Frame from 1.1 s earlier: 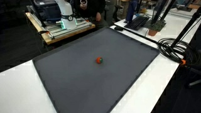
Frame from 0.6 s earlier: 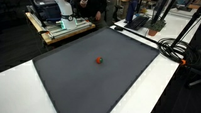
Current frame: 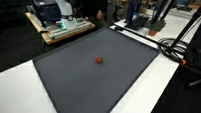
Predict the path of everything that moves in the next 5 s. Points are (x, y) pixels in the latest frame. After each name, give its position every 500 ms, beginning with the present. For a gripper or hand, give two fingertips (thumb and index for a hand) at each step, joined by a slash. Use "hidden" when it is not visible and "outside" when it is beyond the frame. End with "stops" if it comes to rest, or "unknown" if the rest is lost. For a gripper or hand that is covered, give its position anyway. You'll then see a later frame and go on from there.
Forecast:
human hand on the left: outside outside (85, 3)/(86, 5) (85, 8)/(86, 11) (85, 9)/(87, 12) (85, 10)/(87, 12) outside outside outside outside outside
gripper: outside outside (83, 3)/(94, 2) (90, 17)/(101, 15) (90, 24)/(100, 22) (93, 33)/(102, 29) (92, 42)/(100, 38) (94, 42)/(102, 38) (92, 51)/(99, 46) (90, 55)/(98, 50) (92, 60)/(100, 54)

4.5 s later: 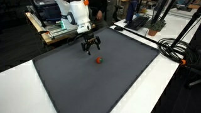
gripper: (90, 55)/(98, 50) (92, 60)/(100, 55) (94, 63)/(102, 58) (97, 64)/(101, 61) (97, 64)/(101, 61) (96, 64)/(101, 61) (96, 64)/(101, 61) (96, 64)/(101, 61) (96, 64)/(101, 61) (98, 64)/(102, 61) (95, 65)/(101, 61)

